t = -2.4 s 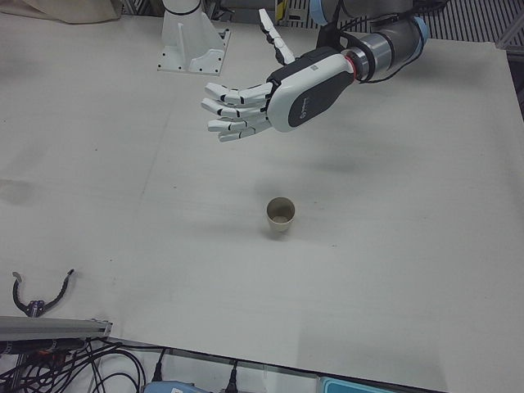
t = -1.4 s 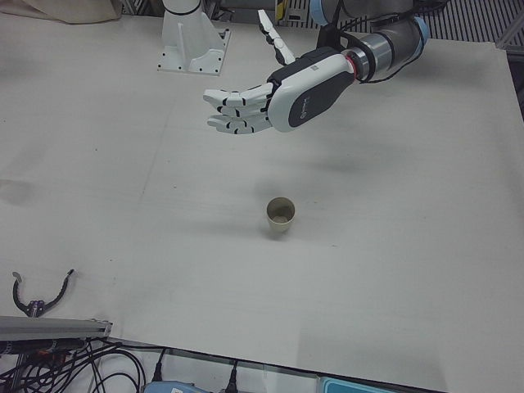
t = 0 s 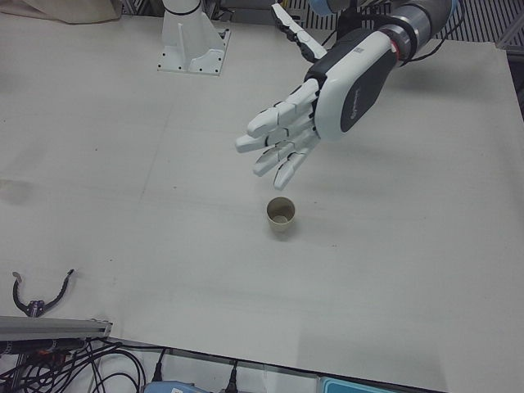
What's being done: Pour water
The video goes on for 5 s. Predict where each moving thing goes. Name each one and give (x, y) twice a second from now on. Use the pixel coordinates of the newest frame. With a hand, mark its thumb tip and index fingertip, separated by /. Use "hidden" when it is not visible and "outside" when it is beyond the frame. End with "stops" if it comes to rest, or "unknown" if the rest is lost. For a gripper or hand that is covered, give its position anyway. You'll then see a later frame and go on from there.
white robot hand: (275, 6)/(249, 131) (294, 48)/(278, 157) (313, 91)/(308, 183) (331, 133)/(337, 209) (338, 156)/(347, 228) (333, 165)/(341, 236) (320, 170)/(323, 241) (307, 178)/(306, 246) (297, 183)/(291, 249) (289, 187)/(279, 250) (282, 190)/(268, 251)

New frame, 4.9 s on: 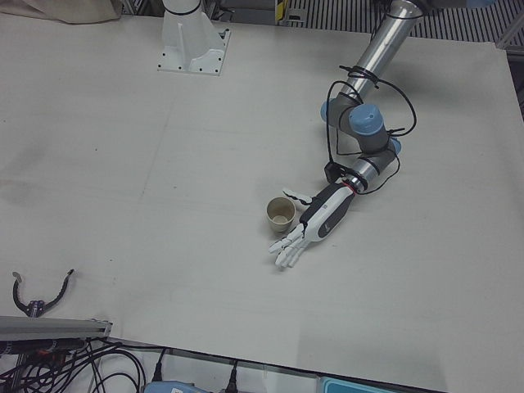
beige cup: (281, 214) (280, 214) (279, 214) (278, 214) (278, 215) (279, 215) (281, 214) (280, 210) (279, 203) (283, 199) (287, 195)
white robot hand: (283, 190)/(269, 251) (279, 190)/(265, 251) (276, 189)/(261, 251) (272, 189)/(256, 251) (272, 194)/(262, 236) (272, 197)/(266, 224) (270, 196)/(267, 224) (268, 192)/(266, 220) (267, 186)/(264, 212) (270, 182)/(268, 209) (274, 177)/(272, 205)

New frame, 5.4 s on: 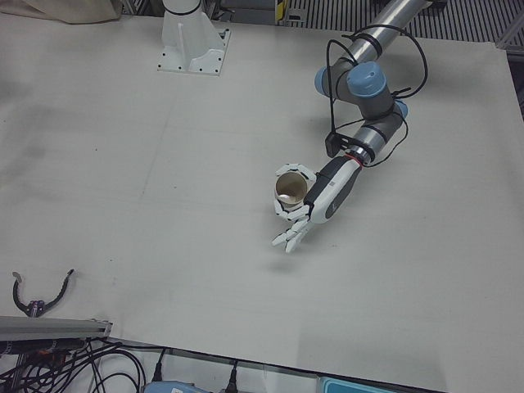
beige cup: (291, 191) (293, 192) (295, 194) (297, 196) (300, 198) (301, 200) (303, 200) (304, 201) (305, 202) (305, 202) (301, 200)
white robot hand: (277, 174)/(276, 201) (279, 175)/(278, 202) (281, 177)/(281, 204) (284, 179)/(283, 206) (286, 181)/(285, 208) (287, 183)/(286, 209) (288, 184)/(287, 210) (289, 185)/(288, 211) (291, 185)/(290, 212) (291, 185)/(290, 211) (287, 183)/(285, 209)

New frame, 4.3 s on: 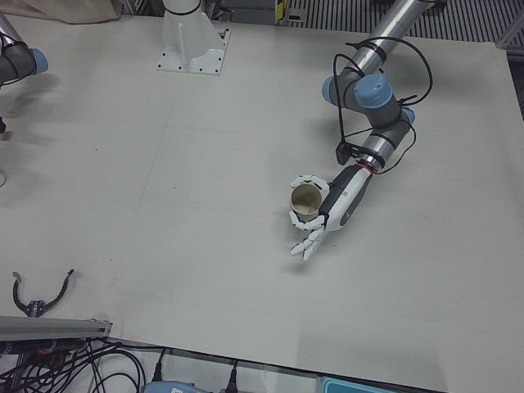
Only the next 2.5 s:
beige cup: (305, 202) (304, 201) (269, 191) (212, 174) (158, 152) (116, 120)
white robot hand: (292, 185)/(291, 212) (290, 184)/(289, 210) (256, 173)/(252, 199) (203, 155)/(192, 181) (154, 131)/(135, 157) (120, 99)/(90, 122)

